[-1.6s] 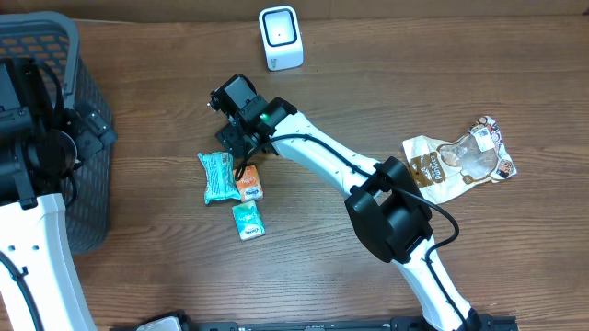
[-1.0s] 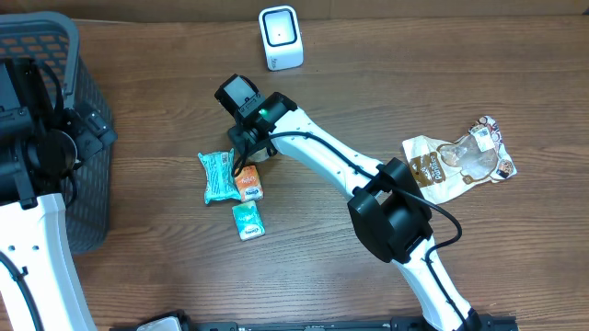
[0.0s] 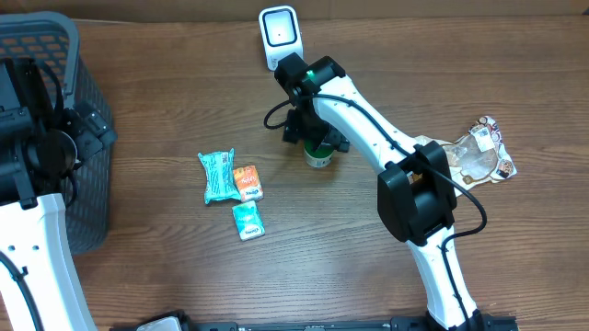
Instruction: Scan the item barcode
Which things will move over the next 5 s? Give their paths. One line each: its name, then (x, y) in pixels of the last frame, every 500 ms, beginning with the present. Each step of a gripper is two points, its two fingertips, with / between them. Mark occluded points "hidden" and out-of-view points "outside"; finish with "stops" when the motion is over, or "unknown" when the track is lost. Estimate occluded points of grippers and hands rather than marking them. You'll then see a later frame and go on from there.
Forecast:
white jar with green lid: (318, 150) (319, 150) (320, 150) (322, 147) (322, 143) (312, 132) stops
robot's right gripper: (302, 144)/(342, 147) (293, 142)/(335, 129) (303, 157)/(332, 129) (318, 147)/(335, 132) (314, 141)/(337, 136) (299, 118)/(333, 141) (298, 113)/(336, 128) (306, 140)/(340, 120) (307, 139)/(333, 115) (303, 139)/(326, 115) (306, 139)/(324, 120)

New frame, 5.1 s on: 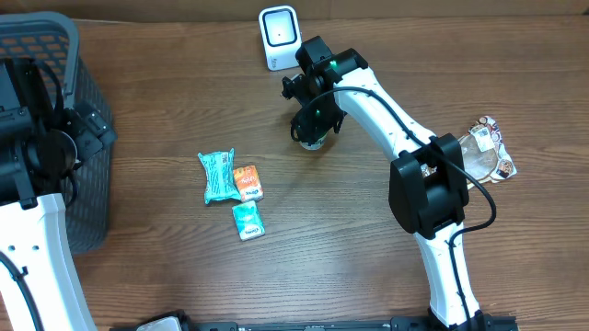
white jar with green lid: (312, 132) (302, 124) (291, 116) (288, 104) (304, 85) (289, 94) hidden hidden hidden hidden hidden
robot's right gripper: (307, 139)/(324, 121) (308, 144)/(327, 130) (283, 138)/(302, 130) (288, 102)/(298, 102) (306, 97)/(314, 87) (289, 113)/(306, 96) (275, 76)/(299, 56) (278, 21)/(299, 0) (294, 21)/outside (295, 7)/outside (285, 13)/outside

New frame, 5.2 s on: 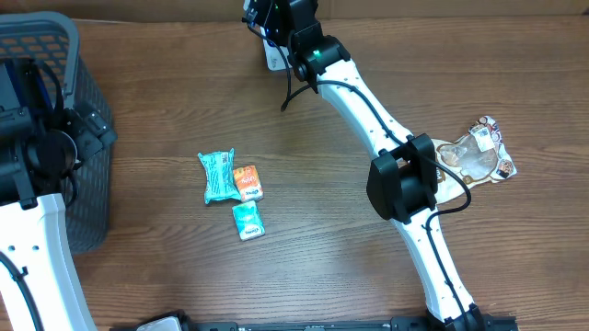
white jar with green lid: hidden hidden (300, 95) (347, 129) (391, 124) (414, 119) (423, 119) stops
robot's right gripper: (284, 18)/outside (273, 54)/(284, 28) (292, 111)/(311, 90) (339, 142)/(359, 130) (382, 121)/(405, 115) (408, 122)/(442, 116) (405, 114)/(448, 109) (358, 87)/(390, 91) (301, 147)/(311, 144) (244, 209)/(267, 197) (235, 220)/(235, 220)

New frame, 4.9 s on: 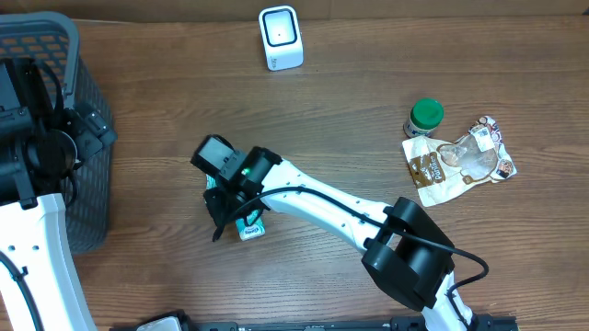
small teal tissue pack: (248, 221) (260, 214) (271, 208) (280, 202) (280, 198) (278, 200) (276, 201) (284, 202) (293, 166) (310, 124) (311, 126)
robot's right gripper: (229, 216)/(229, 216) (234, 225)/(235, 225) (254, 232)/(257, 231) (309, 205)/(309, 205) (289, 184)/(292, 183) (293, 180)/(312, 177) (283, 205)/(299, 203) (291, 209)/(293, 209) (299, 178)/(300, 178) (323, 132)/(323, 132) (323, 132)/(323, 132)

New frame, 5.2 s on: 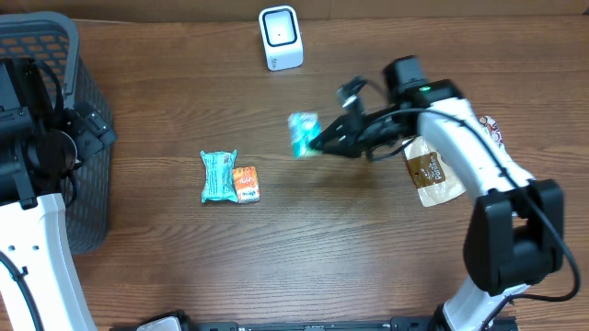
small teal tissue pack: (305, 134) (309, 151) (299, 101) (289, 50) (283, 24) (283, 30) (289, 79) (368, 104) (442, 149) (459, 171) (461, 173)
robot's right gripper: (311, 152)/(311, 152) (326, 156)/(326, 156) (322, 0)/outside (303, 16)/(303, 16) (299, 23)/(299, 23) (297, 32)/(297, 32) (280, 80)/(280, 80) (393, 126)/(393, 126) (457, 155)/(463, 159) (435, 144)/(457, 160) (338, 135)/(360, 138)

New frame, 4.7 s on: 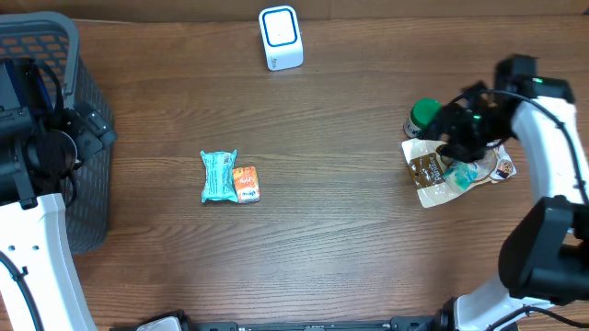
small orange tissue pack: (246, 185) (246, 185) (246, 185) (246, 185) (246, 185) (246, 188) (260, 152) (307, 111) (301, 124) (294, 137) (290, 144)
robot's right gripper: (410, 137)/(430, 148) (300, 147)/(321, 148) (266, 171)/(287, 174) (255, 181)/(274, 185) (253, 194)/(266, 196) (257, 200)/(257, 200) (272, 165)/(273, 165) (316, 131)/(316, 131) (323, 125)/(323, 125) (280, 177)/(280, 177) (311, 77)/(312, 77)

